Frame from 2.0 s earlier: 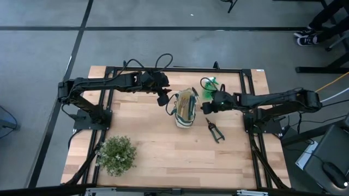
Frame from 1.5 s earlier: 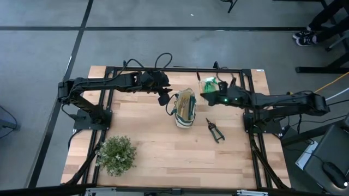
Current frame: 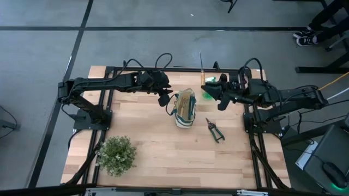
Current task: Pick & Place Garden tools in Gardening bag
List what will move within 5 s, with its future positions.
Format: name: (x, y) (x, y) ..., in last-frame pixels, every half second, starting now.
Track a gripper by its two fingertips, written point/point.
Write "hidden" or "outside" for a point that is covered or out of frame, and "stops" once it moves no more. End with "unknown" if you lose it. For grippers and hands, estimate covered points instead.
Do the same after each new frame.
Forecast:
wooden-handled garden trowel: (202, 71) (194, 78) (192, 79) (192, 79) (189, 81) (187, 81) (187, 81) (185, 80) (182, 76) (182, 78) (183, 86)
robot's left gripper: (171, 87)/(173, 91) (181, 90)/(181, 95) (187, 86)/(186, 90) (191, 84)/(190, 88) (192, 80)/(191, 84) (192, 82)/(191, 85) (192, 84)/(191, 87) (191, 83)/(190, 85) (186, 75)/(186, 77) (186, 79)/(186, 81) (187, 86)/(187, 88)
robot's right gripper: (202, 86)/(202, 85) (195, 93)/(196, 91) (195, 94)/(195, 92) (195, 93)/(196, 91) (192, 94)/(193, 92) (189, 93)/(190, 90) (189, 93)/(190, 90) (189, 90)/(192, 84) (192, 81)/(196, 76) (198, 83)/(203, 78) (200, 87)/(205, 83)

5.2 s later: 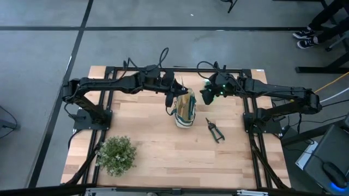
wooden-handled garden trowel: (184, 90) (185, 97) (186, 102) (186, 104) stops
green spray bottle: (209, 89) (209, 89) (209, 89) (209, 89) (209, 89) (209, 89) (209, 89) (209, 89) (209, 90) (209, 96) (210, 108)
robot's left gripper: (188, 90)/(188, 92) (187, 94)/(187, 97) (188, 100)/(189, 102) (187, 101)/(188, 102) (186, 100)/(189, 102) (193, 97)/(194, 99) (190, 84)/(190, 87) (187, 79)/(187, 83) (183, 73)/(184, 77) (181, 70)/(183, 74) (183, 74)/(184, 78)
robot's right gripper: (200, 91)/(205, 87) (201, 99)/(205, 95) (200, 102)/(204, 98) (200, 104)/(204, 100) (200, 104)/(204, 100) (200, 103)/(204, 99) (202, 91)/(208, 90) (203, 84)/(209, 83) (203, 83)/(209, 82) (202, 92)/(208, 91) (201, 104)/(206, 102)

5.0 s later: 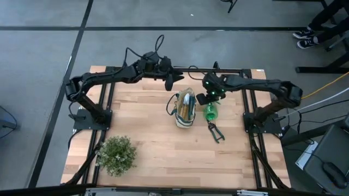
green spray bottle: (210, 108) (210, 108) (211, 109) (212, 110) (214, 112) (212, 105) (210, 98) (208, 91) (206, 86) (204, 81) (204, 79)
robot's left gripper: (183, 74)/(184, 78) (184, 78)/(185, 82) (185, 84)/(186, 88) (182, 88)/(183, 92) (181, 89)/(182, 93) (182, 88)/(183, 92) (185, 83)/(186, 86) (187, 83)/(187, 87) (186, 80)/(187, 83) (186, 73)/(188, 80) (193, 71)/(197, 77)
robot's right gripper: (201, 104)/(206, 102) (210, 100)/(216, 99) (207, 103)/(214, 102) (206, 108)/(212, 107) (207, 110)/(212, 108) (206, 103)/(210, 101) (205, 93)/(208, 91) (199, 88)/(202, 85) (197, 80)/(201, 75) stops

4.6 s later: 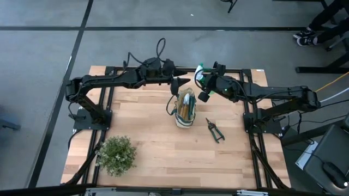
green spray bottle: (204, 79) (204, 79) (204, 79) (204, 80) (204, 79) (202, 78) (196, 77) (191, 83) (189, 95) (187, 99) (185, 98)
robot's left gripper: (187, 73)/(190, 79) (195, 73)/(198, 79) (198, 75)/(200, 80) (198, 78)/(199, 80) (198, 75)/(198, 76) (194, 74)/(195, 75) (187, 73)/(187, 74) (182, 78)/(182, 79) (181, 91)/(181, 92) (181, 97)/(181, 98) (178, 93)/(179, 94)
robot's right gripper: (197, 79)/(200, 75) (197, 79)/(200, 74) (196, 80)/(200, 74) (196, 80)/(199, 75) (196, 80)/(200, 74) (195, 79)/(200, 73) (198, 78)/(203, 71) (212, 77)/(216, 73) (209, 92)/(213, 89) (205, 97)/(209, 95) (204, 100)/(208, 98)

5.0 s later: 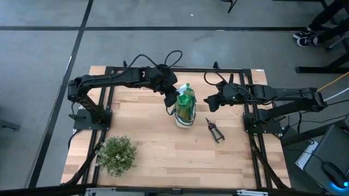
green spray bottle: (185, 98) (185, 102) (184, 107) (184, 108) (183, 108) stops
robot's left gripper: (178, 93)/(179, 94) (179, 98)/(180, 99) (180, 104)/(181, 105) (180, 97)/(181, 99) (181, 92)/(181, 95) (184, 100)/(184, 100) (182, 96)/(182, 96) (171, 72)/(171, 72) (161, 67)/(161, 67) (160, 70)/(161, 72) (161, 73)/(162, 76)
robot's right gripper: (204, 100)/(208, 98) (204, 100)/(208, 97) (204, 100)/(208, 97) (204, 100)/(208, 97) (205, 101)/(209, 98) (205, 101)/(209, 98) (205, 101)/(209, 99) (204, 109)/(208, 107) (203, 126)/(206, 123) (205, 134)/(209, 130) (205, 133)/(209, 129)

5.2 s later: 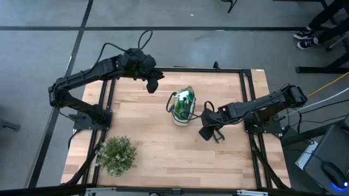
green-handled pruning shears: (215, 131) (215, 131) (215, 131) (215, 131) (215, 131) (215, 131) (215, 131) hidden (202, 107) (201, 100) (200, 93)
robot's left gripper: (163, 74)/(164, 77) (165, 78)/(166, 80) (168, 74)/(169, 77) (173, 78)/(173, 81) (174, 83)/(175, 85) (174, 83)/(174, 85) (175, 82)/(176, 84) (175, 82)/(176, 84) (175, 81)/(176, 84) (183, 79)/(183, 84) (196, 82)/(196, 86)
robot's right gripper: (204, 131)/(208, 127) (204, 133)/(207, 129) (206, 135)/(210, 131) (207, 137)/(211, 133) (210, 139)/(214, 135) (212, 140)/(216, 137) (214, 136)/(215, 136) (207, 136)/(207, 136) (203, 124)/(204, 123) (200, 104)/(200, 104) (196, 101)/(196, 101)

